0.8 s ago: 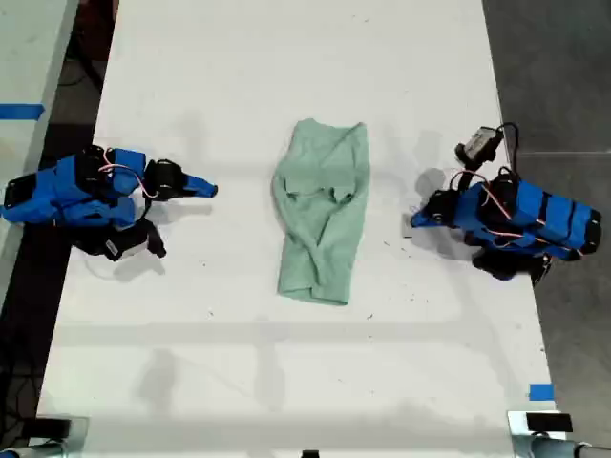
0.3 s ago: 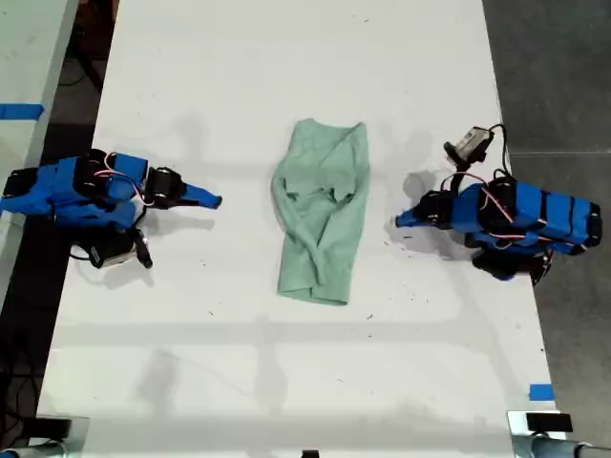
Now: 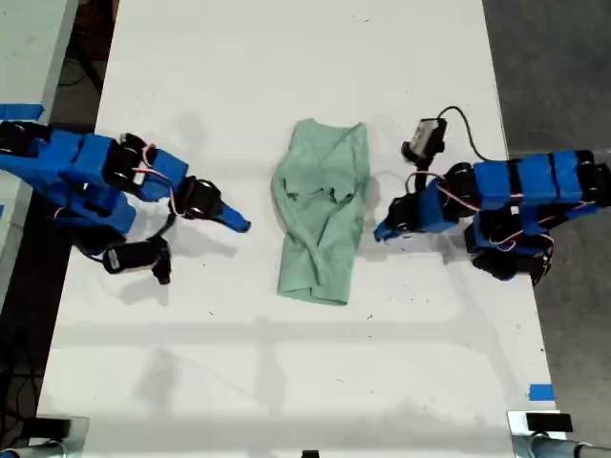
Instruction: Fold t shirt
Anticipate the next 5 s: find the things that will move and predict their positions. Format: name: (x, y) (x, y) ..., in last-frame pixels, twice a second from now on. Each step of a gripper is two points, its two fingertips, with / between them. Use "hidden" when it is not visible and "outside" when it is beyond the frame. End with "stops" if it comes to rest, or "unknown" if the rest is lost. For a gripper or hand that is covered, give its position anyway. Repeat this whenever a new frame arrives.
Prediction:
green t-shirt: (322, 208) (322, 208) (321, 210) (318, 203) (322, 186) stops
robot's left gripper: (245, 228)/(245, 228) (283, 273)/(297, 279) (294, 281)/(295, 281) (301, 277)/(302, 277) (313, 156)/(324, 150) (256, 53)/(258, 49) (193, 147)/(193, 147) (206, 235)/(206, 235) stops
robot's right gripper: (382, 231)/(385, 231) (343, 268)/(365, 266) (343, 277)/(350, 277) (322, 271)/(324, 271) (341, 149)/(362, 161) (405, 100)/(415, 113) (422, 166)/(422, 167) (409, 236)/(410, 236) (411, 252)/(420, 251) stops

